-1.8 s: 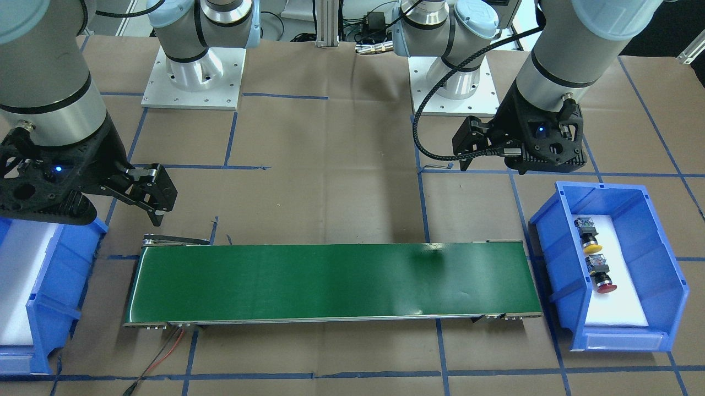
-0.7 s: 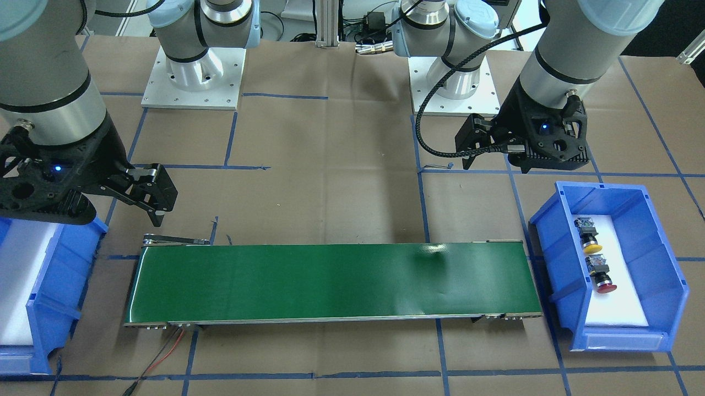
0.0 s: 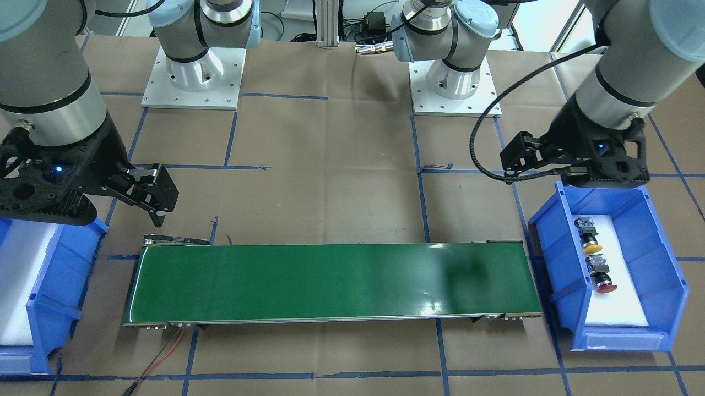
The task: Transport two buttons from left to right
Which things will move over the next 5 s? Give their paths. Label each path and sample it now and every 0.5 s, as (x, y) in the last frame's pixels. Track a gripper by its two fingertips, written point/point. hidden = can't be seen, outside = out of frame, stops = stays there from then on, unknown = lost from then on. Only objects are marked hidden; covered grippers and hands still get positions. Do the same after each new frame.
yellow push button: (588, 234) (588, 234) (588, 234) (588, 234) (588, 234) (588, 234) (588, 234) (589, 234) (592, 232) (617, 223) (639, 221)
robot's left gripper: (561, 182)/(510, 181) (630, 198)/(581, 194) (668, 205)/(622, 201) (660, 219)/(617, 215) (639, 237)/(598, 234) (625, 242)/(588, 241) (610, 243)/(574, 243) (605, 243)/(576, 243) (595, 240)/(582, 240) (624, 229)/(611, 229) (651, 226)/(637, 226)
robot's right gripper: (158, 221)/(90, 215) (159, 221)/(91, 215) (159, 221)/(91, 215) (159, 222)/(90, 215) (158, 222)/(89, 215) (158, 223)/(89, 216) (157, 223)/(89, 216) (157, 222)/(89, 216) (160, 221)/(93, 214) (161, 219)/(94, 213) (183, 147)/(119, 144)

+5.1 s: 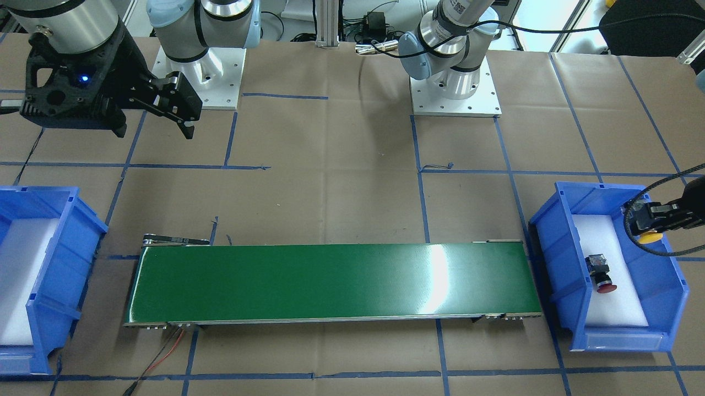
yellow push button: (644, 221) (589, 238) (534, 256) (482, 272) (472, 274) (462, 277) (452, 277) (442, 277) (431, 277) (421, 277) (411, 278)
robot's left gripper: (648, 230)/(633, 230) (583, 248)/(567, 249) (513, 265)/(496, 265) (491, 279)/(475, 279) (487, 281)/(469, 281) (510, 280)/(466, 281) (525, 254)/(477, 255) (544, 232)/(495, 234) (611, 232)/(563, 231) (661, 226)/(614, 221) (663, 238)/(619, 234)
robot's right gripper: (189, 137)/(127, 135) (204, 118)/(148, 118) (199, 111)/(141, 113) (199, 108)/(141, 111) (201, 108)/(143, 111) (199, 112)/(141, 114) (198, 122)/(139, 125) stops

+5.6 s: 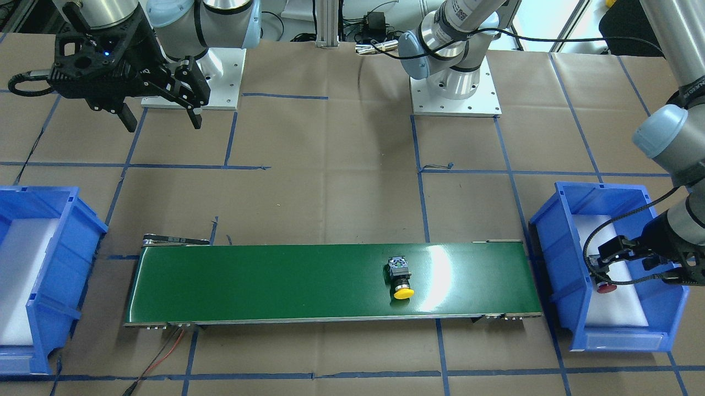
yellow push button: (400, 278) (390, 278) (380, 278) (371, 279) (361, 279) (352, 279) (342, 279) (333, 279) (324, 279) (314, 279) (305, 279)
red push button: (600, 274) (600, 274) (600, 274) (605, 270) (612, 263) (618, 257) (603, 254) (579, 252) (552, 250) (523, 256) (500, 261)
robot's left gripper: (643, 265)/(602, 264) (630, 279)/(590, 277) (624, 281)/(587, 280) (615, 280)/(590, 279) (608, 279)/(593, 278) (621, 268)/(606, 268) (650, 245)/(635, 244) (628, 250)/(612, 249) (563, 258)/(546, 258) (526, 258)/(510, 258) (510, 267)/(495, 267)
robot's right gripper: (197, 127)/(138, 129) (198, 127)/(138, 130) (197, 127)/(138, 130) (197, 127)/(138, 129) (198, 127)/(138, 130) (198, 128)/(138, 130) (198, 129)/(139, 131) (200, 132)/(142, 135) (202, 147)/(145, 150) (206, 169)/(151, 171) (210, 216)/(156, 219)

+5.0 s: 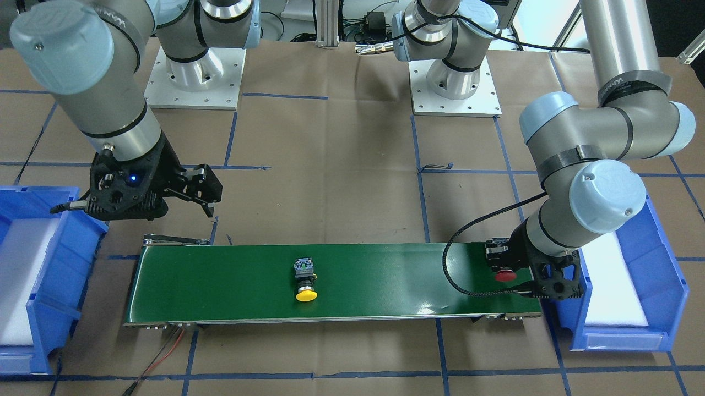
yellow push button: (305, 279) (295, 280) (284, 280) (274, 280) (263, 280) (252, 280) (241, 281) (229, 281) (220, 282) (186, 279) (146, 277)
red push button: (500, 261) (494, 265) (488, 270) (482, 274) (472, 274) (461, 274) (451, 274) (441, 274) (430, 275) (420, 275) (409, 275)
robot's left gripper: (511, 267)/(495, 266) (507, 274)/(492, 274) (506, 277)/(486, 277) (530, 277)/(485, 277) (542, 243)/(493, 246) (523, 198)/(473, 202) (511, 169)/(463, 173) (509, 160)/(461, 163) stops
robot's right gripper: (209, 213)/(155, 216) (210, 236)/(157, 239) (217, 237)/(166, 239) (218, 242)/(168, 242) (219, 244)/(169, 243) (220, 251)/(172, 251) (229, 271)/(181, 271) (236, 275)/(190, 275) (238, 278)/(193, 278) (226, 280)/(203, 279) (181, 275)/(157, 274)

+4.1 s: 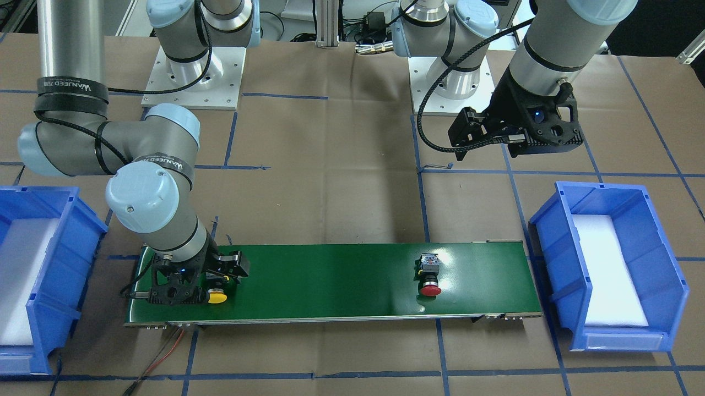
yellow push button: (218, 282) (178, 279) (139, 276) (88, 259) (37, 240) (6, 229) (18, 233) (29, 237) (36, 240) stops
red push button: (428, 275) (418, 275) (407, 275) (397, 275) (386, 276) (375, 276) (364, 277) (352, 277) (340, 277) (328, 277) (317, 277)
robot's right gripper: (238, 278)/(194, 278) (223, 280)/(201, 280) (163, 274)/(139, 273) (36, 253)/(9, 253) outside (24, 233)/(1, 235) (41, 238)/(20, 239) (51, 235)/(31, 236) (49, 241)/(11, 242) (30, 242)/outside outside

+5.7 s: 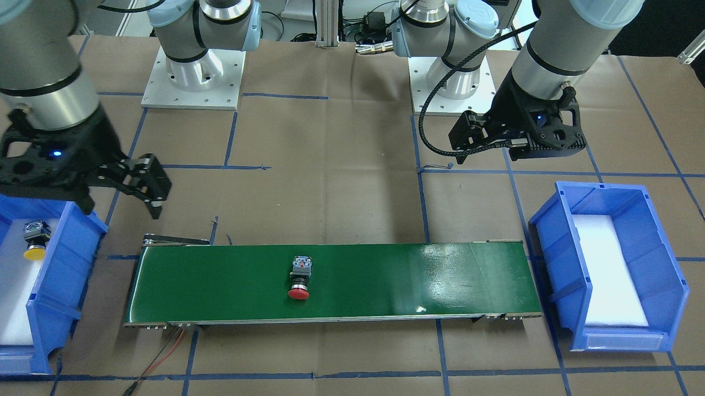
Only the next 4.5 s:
red push button: (300, 277) (288, 278) (276, 278) (265, 278) (252, 279) (240, 279) (229, 279) (200, 281) (158, 285) (116, 288)
robot's right gripper: (154, 215)/(91, 211) (220, 209)/(162, 209) (228, 223)/(173, 223) (237, 244)/(186, 243) (247, 266)/(198, 265) (250, 272)/(203, 271) (251, 275)/(208, 274) (238, 274)/(210, 273) (216, 269)/(195, 268) (141, 281)/(116, 281)

